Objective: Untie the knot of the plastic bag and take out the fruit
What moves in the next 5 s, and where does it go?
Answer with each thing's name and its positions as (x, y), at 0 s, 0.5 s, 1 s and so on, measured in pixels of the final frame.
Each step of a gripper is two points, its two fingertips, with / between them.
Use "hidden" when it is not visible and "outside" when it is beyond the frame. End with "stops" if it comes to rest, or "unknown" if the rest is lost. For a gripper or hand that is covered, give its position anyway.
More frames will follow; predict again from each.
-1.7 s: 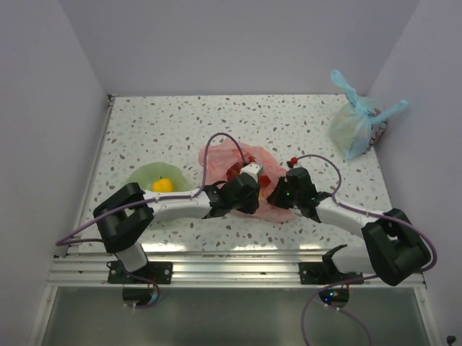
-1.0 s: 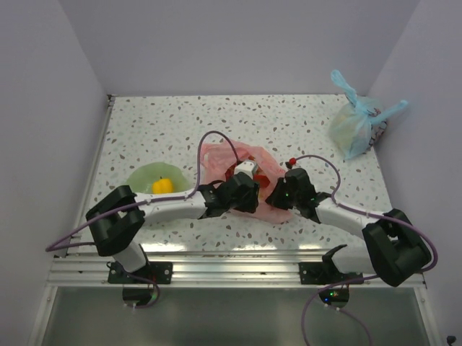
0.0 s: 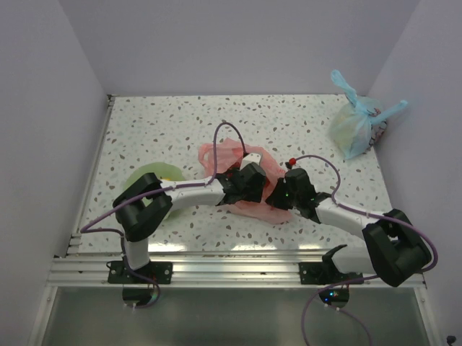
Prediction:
pink plastic bag: (247, 181) (247, 182) (247, 183) (247, 183) (248, 183) (251, 181) (252, 179) (252, 173) stops
orange peach: hidden (256, 167) (256, 167) (256, 167) (258, 166) (259, 164) (261, 164) (263, 160) hidden hidden (252, 161)
bunch of red grapes: (240, 172) (241, 173) (241, 173) (242, 174) (242, 174) (244, 174) (245, 175) (249, 174) (250, 174) (249, 174) (242, 174)
robot's left gripper: (244, 190)/(259, 194) (239, 172)/(256, 176) (156, 153)/(173, 148) (135, 193)/(150, 185) (134, 180)/(157, 169) (198, 162)/(222, 163) (239, 164)/(262, 168) (248, 155)/(271, 160) (245, 152)/(267, 155) (245, 154)/(263, 157) (245, 150)/(263, 155)
robot's right gripper: (266, 201)/(266, 201) (268, 201)/(268, 201) (271, 204)/(271, 204) (272, 204)/(272, 204) (273, 202)/(273, 202) (275, 198)/(275, 198) (275, 195)/(275, 195) (271, 190)/(271, 190) stops

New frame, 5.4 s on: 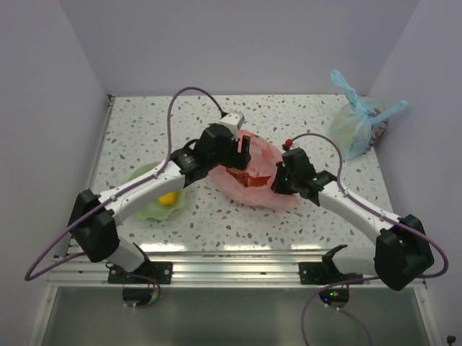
orange peach: (235, 164) (176, 183) (150, 202) (148, 204) (148, 204) hidden hidden hidden hidden hidden (148, 204)
red peach: hidden (229, 161) (229, 161) (229, 161) hidden hidden hidden hidden hidden (229, 171) (229, 171)
robot's left gripper: (230, 151)/(249, 157) (156, 169)/(175, 163) (136, 199)/(159, 188) (136, 186)/(160, 176) (185, 161)/(211, 160) (242, 149)/(264, 161) (235, 155)/(251, 172) (223, 144)/(241, 159) (217, 154)/(236, 166) (227, 156)/(245, 166) (226, 158)/(246, 168)

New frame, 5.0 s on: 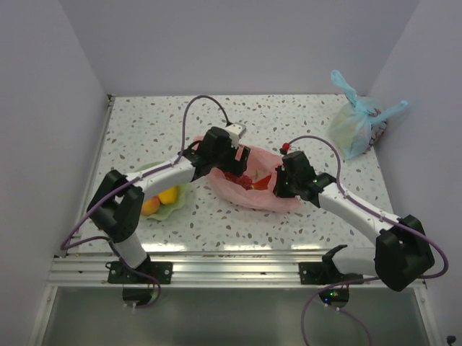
pink plastic bag: (249, 177) (248, 177) (247, 178) (249, 176) (250, 176) (248, 175) (248, 175) (248, 176) (253, 182) stops
red peach: (229, 171) (229, 170) (229, 171) hidden hidden hidden hidden hidden (156, 168) stops
robot's left gripper: (226, 158)/(246, 168) (222, 156)/(243, 161) (223, 163)/(241, 168) (230, 155)/(248, 162) (202, 148)/(223, 152) (147, 171)/(167, 166) (145, 177)/(168, 171) (145, 168)/(169, 162) (219, 158)/(243, 165) (247, 175)/(267, 186) (251, 178)/(265, 190)
robot's right gripper: (274, 191)/(274, 191) (274, 191)/(274, 191) (273, 191)/(273, 191) (275, 190)/(275, 190) (279, 188)/(279, 188) (279, 188)/(279, 188) (280, 187)/(280, 187) (280, 187)/(280, 187) (283, 199)/(283, 199) stops

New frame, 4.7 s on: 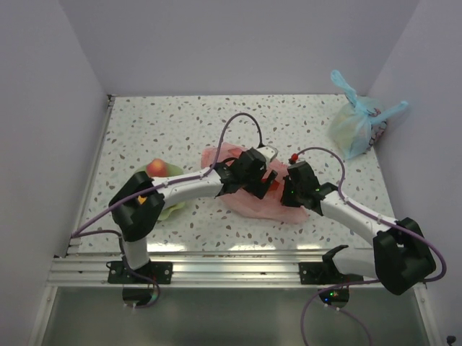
pink plastic bag: (253, 185) (253, 185) (254, 184) (258, 182) (263, 177) (256, 177) (255, 178) (255, 178) (255, 178) (257, 180) (260, 184)
watermelon slice: (267, 185) (268, 185) (267, 185) (266, 182) (256, 180) (199, 161) (180, 178) (176, 187) (169, 192) stops
robot's left gripper: (247, 177)/(265, 190) (254, 179)/(265, 190) (260, 183)/(263, 187) (255, 180)/(259, 185) (240, 179)/(245, 184) (188, 170)/(194, 170) (171, 192)/(176, 190) (167, 199)/(176, 196) (152, 200)/(176, 191) (183, 167)/(208, 165) (244, 165)/(266, 171)
robot's right gripper: (282, 200)/(282, 200) (282, 200)/(282, 200) (282, 201)/(282, 201) (286, 188)/(286, 188) (290, 180)/(290, 180) (289, 185)/(289, 185) (289, 185)/(289, 185) (288, 185)/(288, 185) (289, 185)/(289, 185) (288, 186)/(288, 186) (287, 198)/(287, 198)

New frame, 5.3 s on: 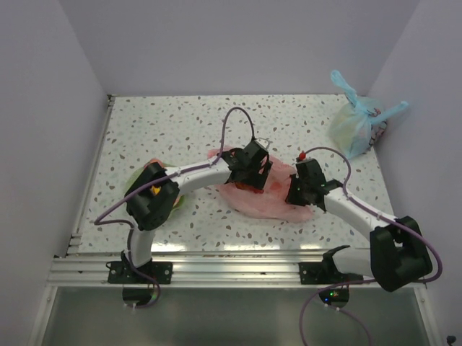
pink plastic bag: (261, 187) (260, 186) (259, 188) (259, 187) (261, 185) (262, 183) (260, 175) (260, 166) (264, 167) stops
bunch of red grapes: (249, 186) (247, 186) (249, 180) (225, 178) (189, 182) (157, 184) (159, 182) stops
robot's left gripper: (241, 176)/(261, 184) (249, 180)/(254, 182) (256, 171)/(259, 173) (254, 141)/(257, 143) (162, 148)/(166, 147) (152, 172)/(161, 173) (140, 171)/(165, 172) (117, 156)/(148, 154) (82, 174)/(115, 163) (42, 205)/(75, 190) (44, 227)/(75, 213)
robot's right gripper: (286, 200)/(286, 200) (286, 200)/(286, 200) (287, 194)/(287, 194) (291, 197)/(291, 197) (293, 197)/(293, 197) (292, 194)/(292, 194) (294, 186)/(294, 186) (292, 170)/(297, 172) (298, 147)/(325, 154) (366, 180)/(396, 187) (381, 208)/(411, 215)

